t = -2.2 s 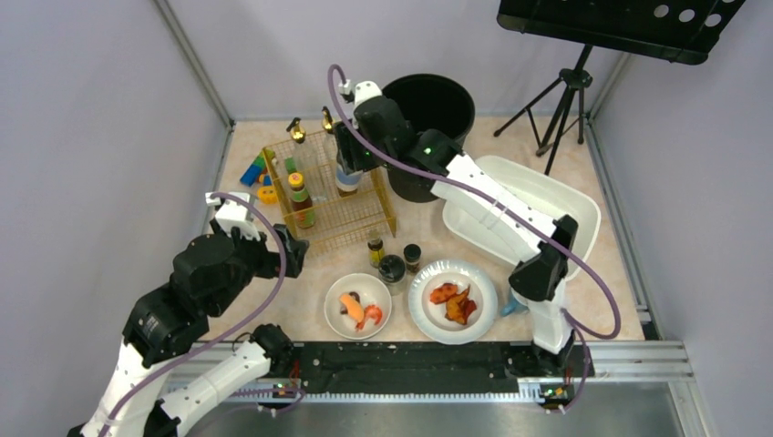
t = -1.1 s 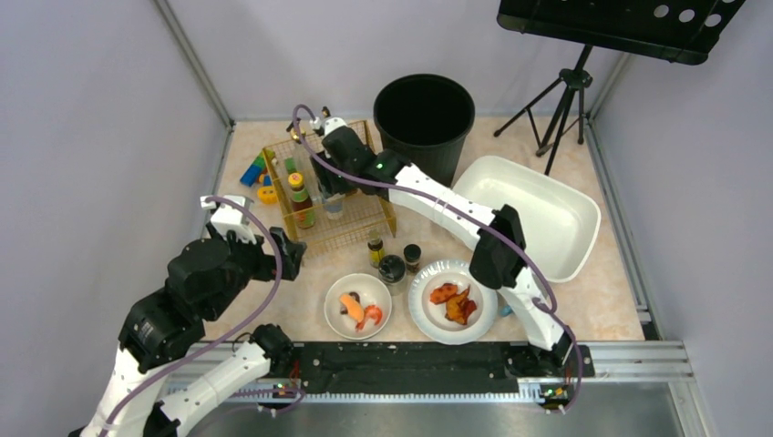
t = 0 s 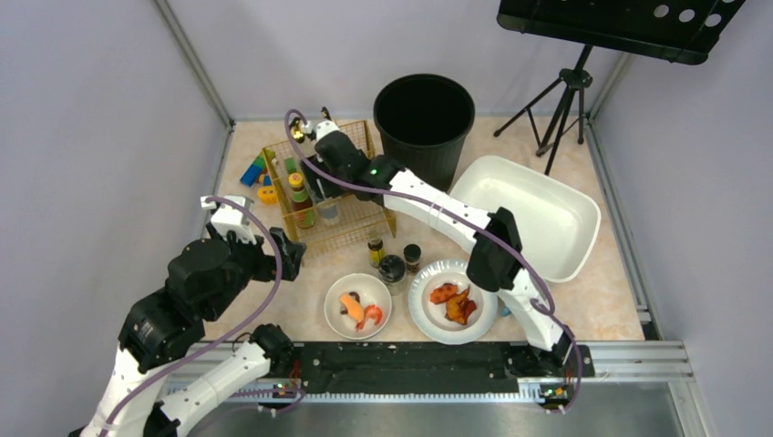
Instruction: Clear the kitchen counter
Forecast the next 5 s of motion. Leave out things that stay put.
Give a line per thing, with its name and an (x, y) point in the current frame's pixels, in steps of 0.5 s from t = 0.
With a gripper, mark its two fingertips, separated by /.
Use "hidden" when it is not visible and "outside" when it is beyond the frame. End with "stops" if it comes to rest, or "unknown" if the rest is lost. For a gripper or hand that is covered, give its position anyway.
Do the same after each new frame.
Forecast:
glass jar with black lid: (393, 274) (393, 274) (393, 274) (393, 274) (393, 274) (393, 274) (393, 274) (393, 275) (387, 257) (372, 219) (355, 182)
robot's right gripper: (311, 192)/(333, 181) (323, 192)/(347, 179) (361, 213)/(385, 199) (372, 243)/(394, 230) (381, 257)/(397, 247) (379, 261)/(392, 253) (384, 262)/(393, 257) (389, 260)/(391, 259) (387, 253)/(389, 251) (366, 200)/(368, 198) (352, 164)/(354, 163)

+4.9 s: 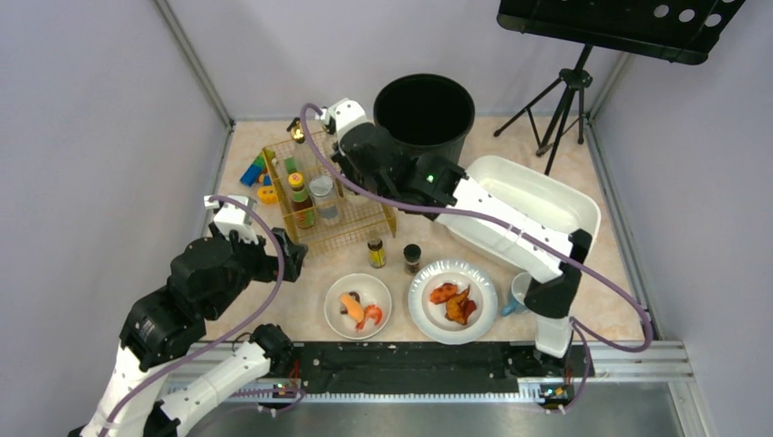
robot's right gripper: (351, 167)/(353, 165) (352, 157)/(355, 156) (348, 150)/(350, 149) (356, 163)/(358, 162) (353, 177)/(355, 175) (346, 185)/(360, 177) (369, 189)/(389, 178) (375, 248)/(398, 234) (366, 250)/(387, 239) (362, 237)/(373, 231) (363, 238)/(372, 233)

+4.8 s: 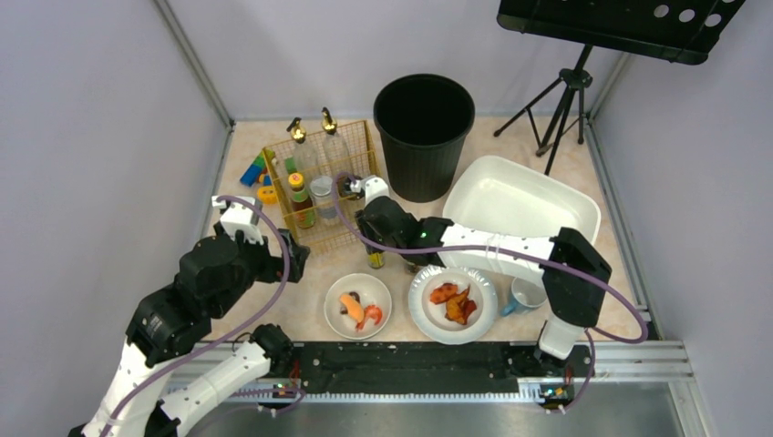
small yellow-label bottle: (374, 250) (374, 258) (350, 220) (331, 211) (328, 224) (327, 229) hidden hidden hidden hidden hidden
robot's left gripper: (268, 243)/(308, 248) (268, 243)/(308, 248) (269, 243)/(308, 248) (269, 242)/(308, 248) (268, 243)/(308, 248) (268, 243)/(308, 248) (274, 242)/(313, 249) (335, 241)/(368, 249) (379, 250)/(412, 258) (397, 240)/(431, 249) (400, 249)/(428, 258)
robot's right gripper: (363, 237)/(372, 232) (363, 244)/(372, 239) (347, 205)/(356, 199) (316, 193)/(326, 186) (314, 211)/(323, 205) (308, 215)/(322, 206) (315, 202)/(344, 185) (419, 203)/(453, 195) (444, 226)/(477, 221) (470, 232)/(502, 229) (472, 240)/(504, 236)

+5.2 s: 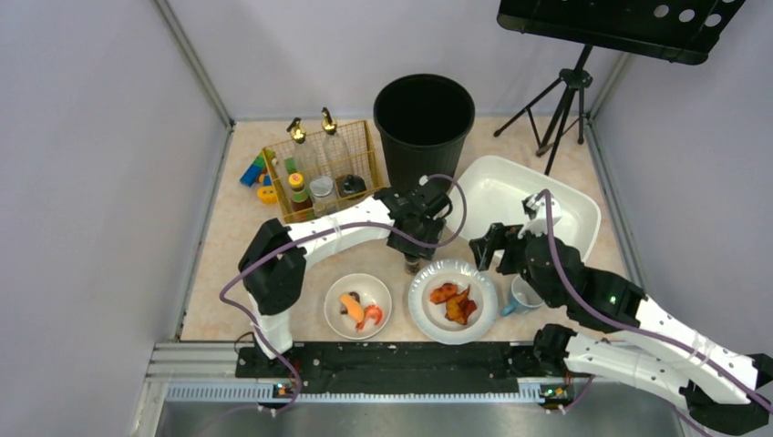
small black-capped spice shaker: (412, 257) (410, 251) (408, 245) hidden (361, 207) (362, 217) (361, 220) (360, 221) (360, 221) hidden hidden
robot's left gripper: (404, 251)/(426, 259) (402, 250)/(418, 256) (397, 220)/(414, 226) (363, 192)/(381, 196) (354, 206)/(371, 210) (356, 215)/(373, 218) (352, 216)/(373, 221) (345, 215)/(372, 221) (349, 214)/(378, 220) (361, 244)/(386, 251) (392, 264)/(415, 274)
robot's right gripper: (472, 240)/(504, 237) (471, 241)/(502, 238) (463, 242)/(495, 238) (457, 242)/(487, 238) (455, 243)/(485, 239) (456, 243)/(485, 239) (434, 257)/(466, 247) (423, 263)/(455, 250) (442, 278)/(474, 271) (455, 307)/(486, 303) (468, 331)/(499, 332)

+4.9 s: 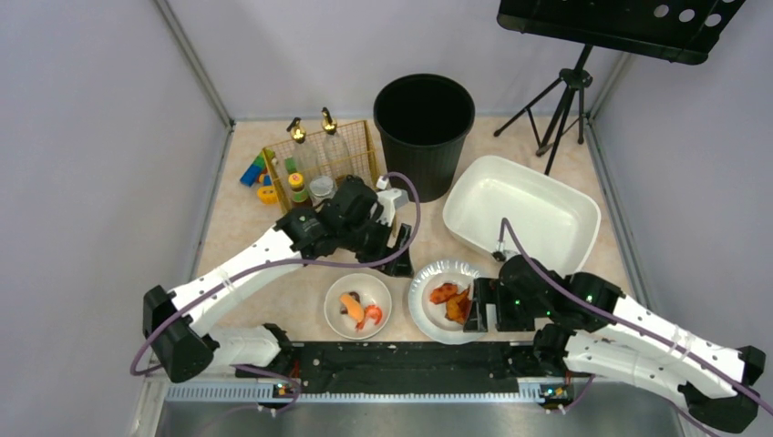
white plate with fried chicken: (453, 302) (453, 302) (450, 300) (446, 298) (442, 296) (428, 294) (421, 292) (421, 289) (424, 287) stops
robot's left gripper: (389, 263)/(412, 273) (402, 268)/(425, 276) (402, 268)/(426, 277) (399, 270)/(423, 279) (397, 268)/(420, 278) (395, 269)/(418, 279) (384, 267)/(409, 277) (379, 267)/(404, 277) (379, 267)/(404, 277) (377, 262)/(403, 272) (374, 257)/(401, 267)
robot's right gripper: (465, 327)/(497, 328) (469, 339)/(500, 343) (459, 323)/(485, 330) (456, 325)/(482, 332) (455, 319)/(475, 324) (446, 310)/(460, 314) (446, 300)/(453, 304) (442, 294)/(446, 297) (450, 289)/(452, 291) (455, 288)/(457, 290) (456, 286)/(458, 287)

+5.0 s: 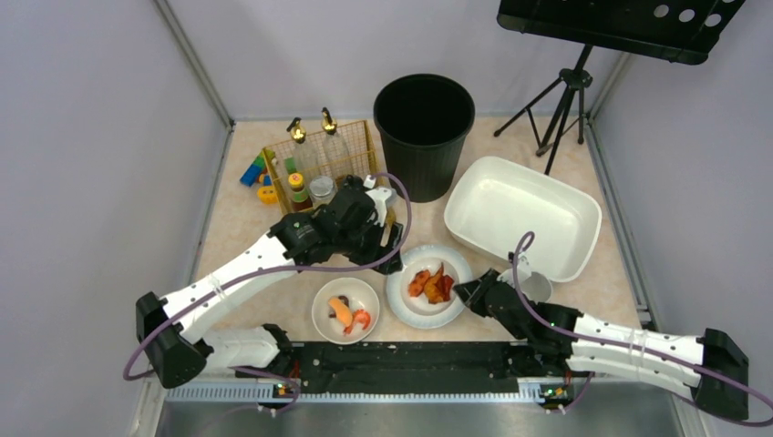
white plate with fried chicken: (429, 286) (427, 286) (422, 286) (418, 286) (418, 286) (416, 286) (414, 286) (412, 285) (411, 284) (407, 281) (415, 286)
robot's right gripper: (456, 286)/(458, 287) (455, 285)/(457, 287) (448, 289)/(450, 290) (446, 291)/(448, 292) (437, 289)/(448, 297) (437, 294)/(442, 298) (432, 292)/(436, 296) (437, 291)/(443, 296) (434, 292)/(439, 296) stops

